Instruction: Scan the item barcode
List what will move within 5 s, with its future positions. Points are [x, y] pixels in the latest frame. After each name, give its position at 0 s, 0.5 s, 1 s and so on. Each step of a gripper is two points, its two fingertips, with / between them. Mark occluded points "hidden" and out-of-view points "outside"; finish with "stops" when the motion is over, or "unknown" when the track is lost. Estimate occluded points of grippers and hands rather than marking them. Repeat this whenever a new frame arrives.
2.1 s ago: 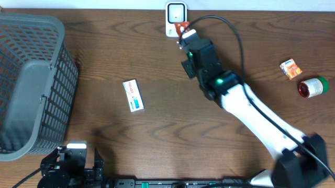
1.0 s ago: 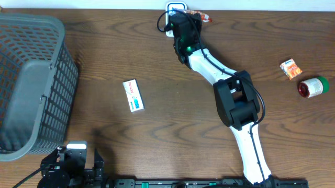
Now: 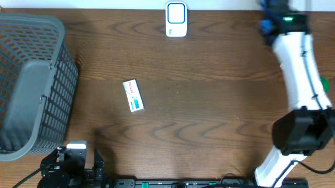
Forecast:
red snack packet: hidden [329, 88] hidden hidden [334, 131] stops
white Panadol box: [133, 96] [133, 96] [133, 96] [133, 96] [133, 96] hidden hidden hidden hidden [177, 104] [177, 104]
robot's right gripper: [298, 31]/[298, 31] [327, 76]/outside [237, 41]/[264, 44] [135, 92]/[156, 81] [126, 108]/[148, 98] [134, 105]/[146, 101] [181, 115]/[188, 106] [157, 98]/[161, 96] [169, 80]/[169, 80] [155, 103]/[173, 89] [167, 112]/[181, 94]

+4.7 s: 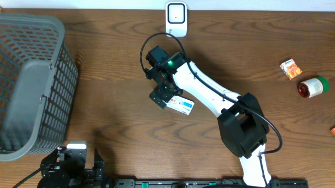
white Panadol box: [177, 104] [177, 104] [173, 106] [169, 107] [164, 113] [163, 98] hidden hidden [195, 20] stops
robot's right gripper: [160, 103]/[176, 87] [169, 113]/[182, 97] [173, 108]/[179, 101] [167, 110]/[172, 105] [161, 119]/[165, 114] [159, 102]/[163, 96] [167, 60]/[172, 53] [181, 6]/outside [173, 16]/[179, 7] [182, 4]/outside [206, 16]/[229, 8]

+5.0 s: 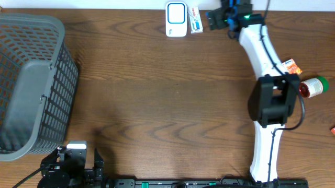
white Panadol box: [195, 20] [195, 20] [195, 20] [196, 20] [198, 22] [199, 30] [199, 33] [199, 33] [199, 34] [206, 37] [232, 46]
robot's right gripper: [206, 16]/[229, 8] [186, 25]/[207, 18] [188, 28]/[209, 23] [195, 28]/[207, 26] [203, 31]/[203, 31] [215, 55]/[215, 55] [197, 33]/[220, 31] [191, 35]/[211, 29] [191, 37]/[211, 31] [197, 37]/[204, 34] [230, 44]/[238, 43]

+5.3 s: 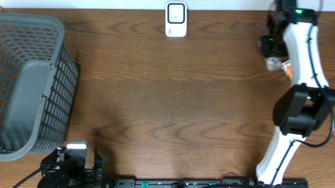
white Panadol box: [272, 55] [311, 64] hidden [332, 104] stops
robot's left gripper: [59, 149]/[94, 149] [59, 149]/[94, 149] [59, 149]/[94, 149] [59, 149]/[94, 149] [59, 149]/[94, 149] [58, 145]/[94, 145] [50, 101]/[96, 107] [21, 75]/[73, 72] [19, 94]/[73, 91] [15, 109]/[71, 104] [15, 132]/[71, 124]
robot's right gripper: [271, 55]/[280, 55] [331, 67]/outside outside outside outside [292, 100]/[333, 63] [286, 151]/outside outside outside outside outside

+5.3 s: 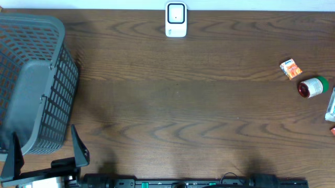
robot's left gripper: [15, 132]/[71, 124] [14, 133]/[69, 125] [13, 133]/[69, 125] [13, 133]/[69, 125] [29, 121]/[78, 116] [65, 101]/[99, 98] [72, 105]/[101, 100] [76, 109]/[105, 104] stops
robot's right gripper: outside [330, 187]/outside [300, 101]/[320, 105] [276, 100]/[291, 111] [272, 103]/[290, 116] [272, 103]/[290, 116] [270, 103]/[288, 115] [265, 102]/[283, 113] [251, 102]/[271, 109] [245, 105]/[272, 107] [244, 105]/[273, 106]

